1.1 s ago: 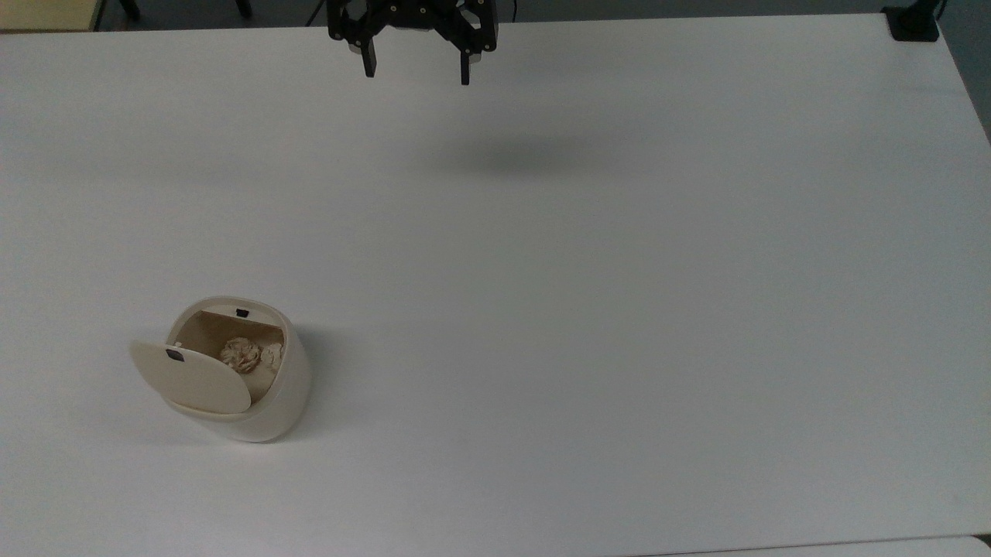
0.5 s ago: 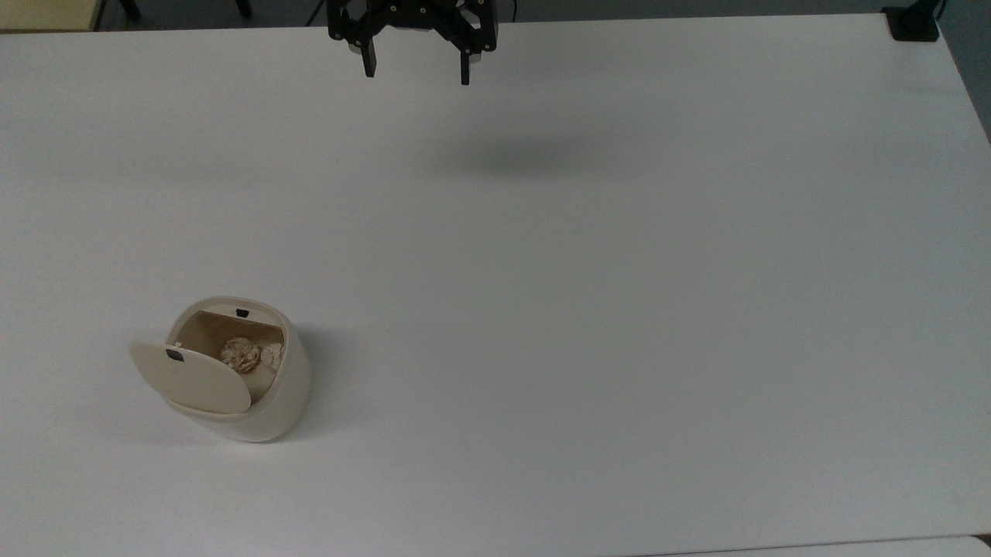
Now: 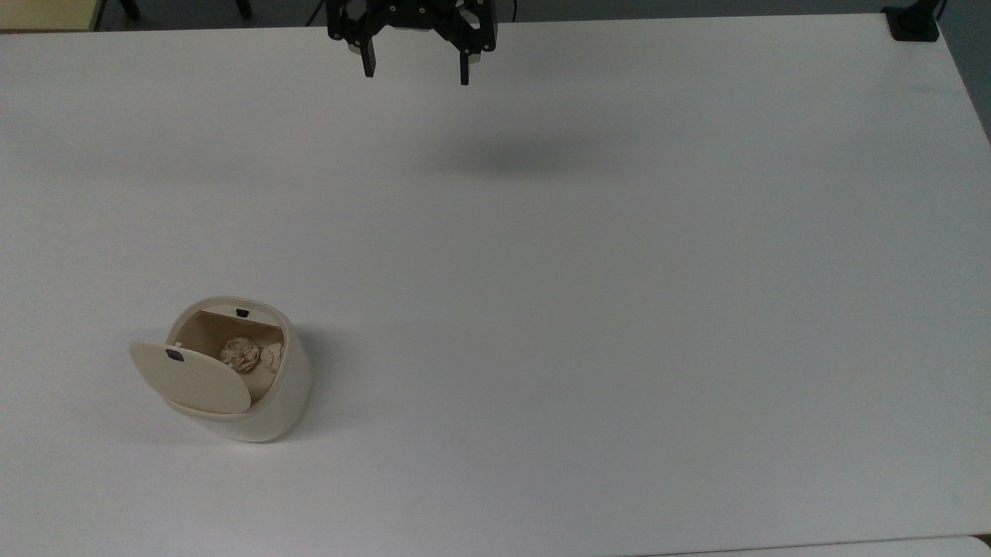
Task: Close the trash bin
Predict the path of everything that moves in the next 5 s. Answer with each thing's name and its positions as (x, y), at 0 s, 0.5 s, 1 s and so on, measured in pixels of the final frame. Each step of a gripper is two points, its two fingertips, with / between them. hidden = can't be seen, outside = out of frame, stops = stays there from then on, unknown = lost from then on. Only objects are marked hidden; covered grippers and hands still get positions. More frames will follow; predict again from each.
gripper: (375, 73)/(461, 80) (373, 83)/(458, 90) (319, 150)/(376, 164) (284, 227)/(288, 230) (187, 286)/(187, 286) (143, 335)/(143, 335) (144, 349)/(144, 349) (157, 360)/(157, 361) stops

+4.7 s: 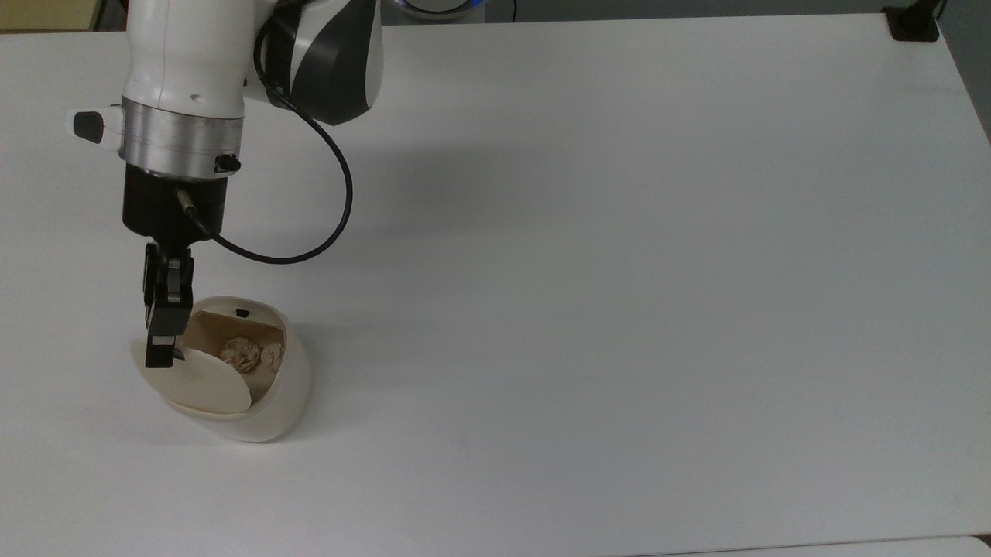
beige trash bin lid: (190, 376) (193, 375) (198, 365) (205, 356) (213, 352) (219, 351) stops
gripper: (158, 363)/(159, 364) (156, 362)/(156, 363) (167, 354)/(167, 354) (190, 341)/(191, 341) (217, 339)/(218, 340) (235, 337)/(235, 337) (238, 335)/(239, 336) (234, 316)/(235, 316) (272, 224)/(274, 226) (355, 114)/(396, 137) (396, 52)/(466, 79)

